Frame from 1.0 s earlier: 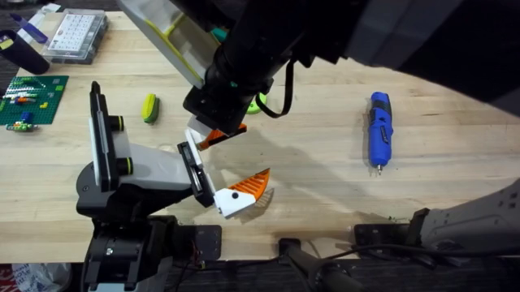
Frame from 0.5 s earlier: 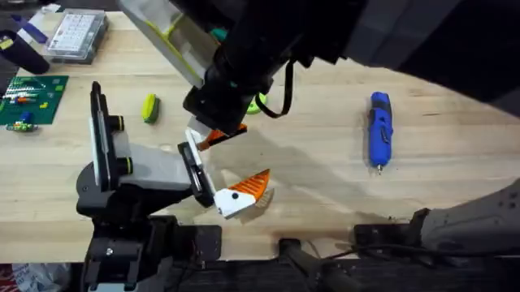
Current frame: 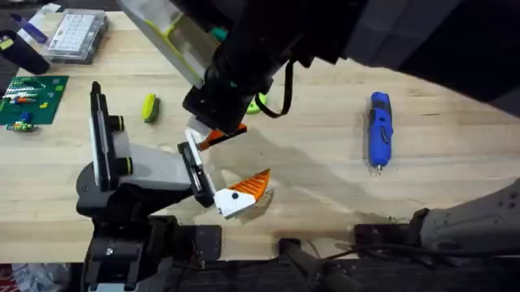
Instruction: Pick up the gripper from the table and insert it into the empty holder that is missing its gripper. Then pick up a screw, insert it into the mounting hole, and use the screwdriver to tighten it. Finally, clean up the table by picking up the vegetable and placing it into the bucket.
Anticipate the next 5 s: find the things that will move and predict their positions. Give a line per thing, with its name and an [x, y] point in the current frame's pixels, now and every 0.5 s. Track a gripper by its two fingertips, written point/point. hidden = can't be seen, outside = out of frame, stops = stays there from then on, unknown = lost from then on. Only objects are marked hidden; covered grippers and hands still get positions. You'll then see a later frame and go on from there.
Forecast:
left gripper: [246, 127]/[270, 169] [246, 127]/[270, 169] [246, 127]/[270, 169] [246, 127]/[270, 169] [246, 127]/[270, 169] [246, 127]/[270, 169] [246, 127]/[270, 169] [246, 128]/[269, 168] [248, 131]/[268, 165] [251, 136]/[264, 158] [255, 142]/[260, 152]
right gripper: [234, 99]/[246, 67] [232, 95]/[246, 63] [233, 97]/[247, 65] [234, 97]/[248, 65] [233, 98]/[247, 66] [232, 101]/[244, 69] [232, 102]/[244, 70] [231, 105]/[245, 68] [230, 109]/[246, 63] [228, 111]/[247, 62] [227, 113]/[247, 60]

